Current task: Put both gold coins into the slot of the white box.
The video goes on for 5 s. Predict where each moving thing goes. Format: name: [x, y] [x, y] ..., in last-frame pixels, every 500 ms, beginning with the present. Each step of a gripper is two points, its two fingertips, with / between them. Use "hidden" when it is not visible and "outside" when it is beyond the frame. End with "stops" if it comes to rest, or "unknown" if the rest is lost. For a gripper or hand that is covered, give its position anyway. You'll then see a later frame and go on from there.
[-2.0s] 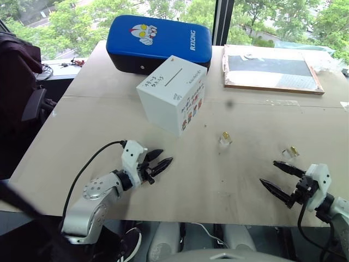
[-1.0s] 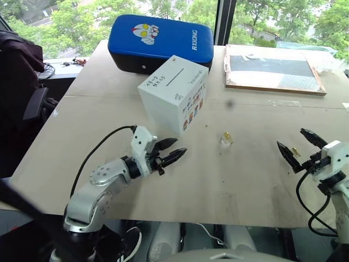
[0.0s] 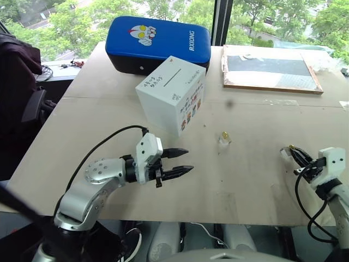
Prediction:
gold coin: [292, 149] [246, 117] [224, 112] [219, 113] [220, 111] [213, 116] [212, 116] [206, 103] [158, 64] hidden hidden
left gripper: [189, 151]/[194, 167] [205, 107]/[210, 109] [210, 99]/[215, 97] [213, 106]/[218, 103] [209, 99]/[212, 97] [212, 110]/[215, 98] [212, 108]/[215, 98] [208, 93]/[210, 85] [162, 52]/[165, 50] [172, 61]/[174, 62] [176, 64]/[178, 65]
right gripper: [290, 149]/[292, 147] [245, 116]/[246, 116] [223, 111]/[225, 111] [217, 112]/[219, 113] [218, 111]/[220, 111] [210, 115]/[213, 116] [209, 115]/[213, 116] [219, 116]/[223, 114] [244, 114]/[253, 103] [241, 109]/[250, 98] [242, 110]/[250, 99]

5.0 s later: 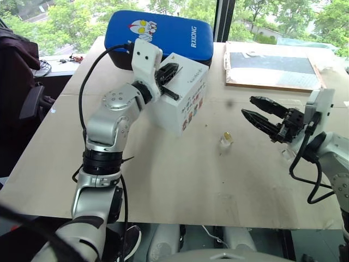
left gripper: [176, 64]/[178, 65] [172, 64]/[174, 65] [170, 64]/[173, 65] [167, 66]/[170, 67] [168, 69]/[171, 70] [167, 71]/[170, 73] [165, 69]/[168, 70] [164, 67]/[167, 68] [166, 67]/[168, 68] [170, 68]/[173, 68] [169, 67]/[178, 70]

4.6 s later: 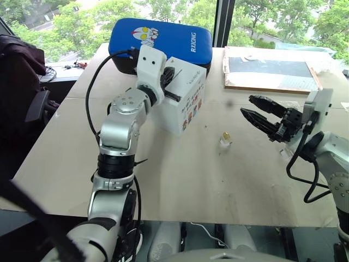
gold coin: [226, 135] [226, 135] [226, 135] [226, 135] [225, 135] [221, 125] [214, 89] [208, 92] [203, 94] hidden hidden
left gripper: [172, 68]/[174, 69] [169, 67]/[178, 70] [165, 66]/[182, 71] [164, 71]/[185, 82] [174, 107]/[185, 127] [182, 106]/[192, 117] [190, 86]/[193, 81] [196, 89]/[199, 83] [201, 91]/[203, 85] [192, 81]/[195, 77] [183, 72]/[186, 70]
right gripper: [240, 108]/[249, 98] [240, 109]/[249, 98] [239, 113]/[248, 102] [233, 129]/[242, 119] [218, 136]/[226, 131] [219, 124]/[221, 123] [214, 87]/[216, 88] [208, 90]/[210, 90] [203, 91]/[206, 92] [213, 93]/[219, 87] [222, 94]/[231, 82]

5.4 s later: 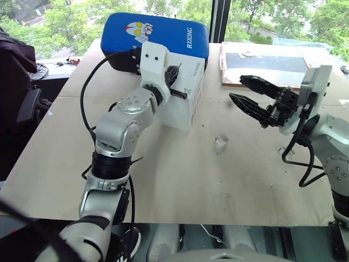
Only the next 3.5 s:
left gripper: [176, 67]/[179, 67] [166, 65]/[169, 66] [173, 66]/[176, 67] [180, 68]/[183, 69] [179, 68]/[182, 69] [178, 69]/[181, 71] [176, 70]/[181, 72] [171, 66]/[186, 67]
right gripper: [229, 94]/[240, 78] [231, 93]/[242, 77] [230, 92]/[242, 77] [231, 91]/[242, 76] [231, 91]/[242, 76] [232, 95]/[243, 81] [232, 98]/[242, 84] [231, 99]/[242, 85]

